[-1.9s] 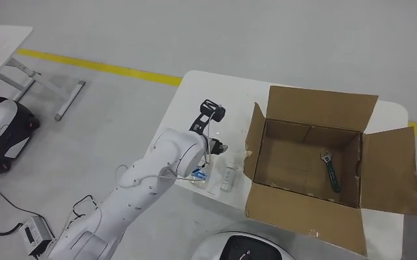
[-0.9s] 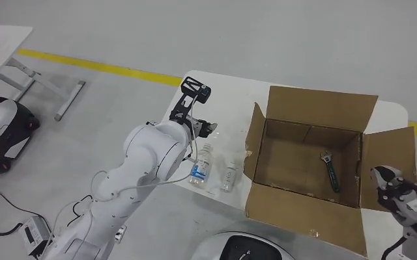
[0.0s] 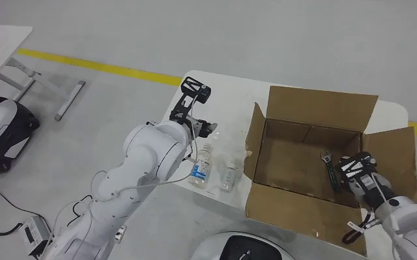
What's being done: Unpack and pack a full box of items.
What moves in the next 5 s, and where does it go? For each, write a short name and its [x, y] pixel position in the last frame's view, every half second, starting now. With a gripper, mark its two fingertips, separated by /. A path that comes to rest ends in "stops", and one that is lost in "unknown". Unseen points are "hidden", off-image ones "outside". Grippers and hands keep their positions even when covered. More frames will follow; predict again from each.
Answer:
robot's right gripper: [338, 162]/[339, 162] [334, 159]/[334, 159] [333, 159]/[333, 159] [333, 155]/[334, 155] [322, 155]/[322, 154] [298, 156]/[298, 156] [304, 154]/[305, 154] [304, 154]/[305, 154] [306, 154]/[306, 154] [308, 155]/[308, 155] [311, 157]/[312, 157]

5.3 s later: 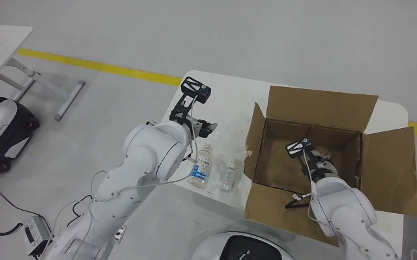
robot's right gripper: [310, 157]/[311, 157] [310, 157]/[311, 157] [324, 158]/[325, 158] [331, 163]/[332, 163] [324, 166]/[343, 161] [320, 168]/[339, 163] [320, 169]/[337, 165] [316, 165]/[316, 164] [306, 163]/[314, 161] [309, 166]/[326, 162] [308, 167]/[324, 164]

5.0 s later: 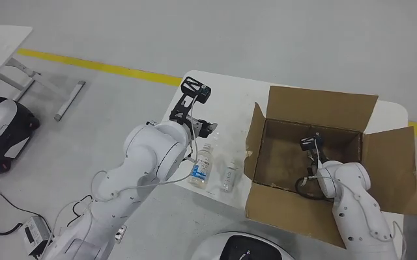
green-handled adjustable wrench: hidden hidden hidden [357, 155] [361, 156] hidden hidden hidden [399, 239] [384, 236] [370, 235]
robot's right gripper: [308, 167]/[324, 164] [310, 167]/[319, 165] [312, 162]/[314, 162] [338, 144]/[341, 144] [350, 144]/[353, 144] [403, 138]/[407, 138] outside outside [405, 226]/[407, 227] [376, 227]/[379, 228] [368, 228]/[370, 228]

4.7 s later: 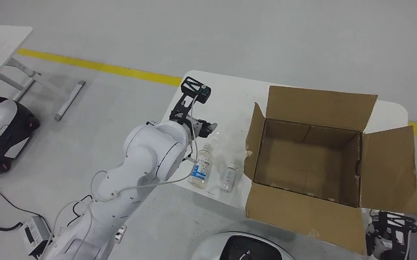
water bottle with blue label: [201, 166] [201, 166] [201, 166] [201, 166] [201, 166] [201, 166] [201, 166] [201, 166] [201, 166] [201, 166] [205, 159]
robot's left gripper: [179, 106]/[218, 128] [179, 106]/[218, 128] [179, 106]/[218, 128] [179, 106]/[218, 128] [179, 106]/[218, 128] [179, 106]/[218, 128] [180, 106]/[218, 129] [184, 154]/[209, 180] [184, 158]/[209, 182] [188, 163]/[216, 178] [195, 167]/[207, 174]
robot's right gripper: [371, 225]/[373, 226] [367, 231]/[369, 231] [355, 228]/[380, 236] [393, 210]/outside outside outside outside stops

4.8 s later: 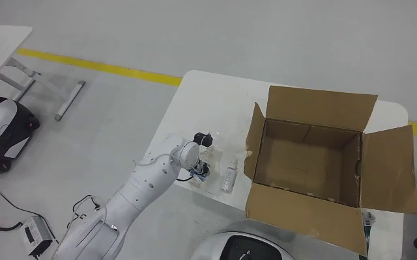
water bottle with blue label: [201, 166] [210, 147] [217, 131] [233, 126] [291, 126] [308, 160] [300, 162] [293, 163] [294, 165] [295, 167] [297, 169]
robot's left gripper: [191, 165]/[211, 175] [198, 160]/[210, 167] [212, 128]/[226, 139] [214, 126]/[228, 136] [289, 125]/[305, 143] [297, 160]/[315, 172] [296, 162]/[314, 172] [284, 166]/[302, 171] [282, 168]/[300, 172] [277, 160]/[319, 166] [294, 132]/[342, 151]

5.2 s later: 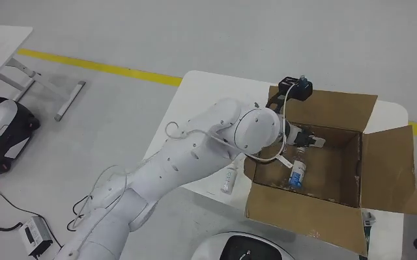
small white spray bottle: [229, 176] [229, 176] [229, 176] [229, 176] [229, 176] [229, 176] [229, 176] [229, 176] [229, 175] [227, 159] [224, 139]
robot's left gripper: [280, 124]/[328, 146] [240, 125]/[282, 150] [214, 138]/[249, 156] [199, 162]/[232, 180] [201, 170]/[232, 191] [204, 170]/[233, 192] [206, 171]/[236, 187] [210, 175]/[238, 189] [219, 178]/[232, 184] [219, 167]/[229, 171] [233, 144]/[246, 150]

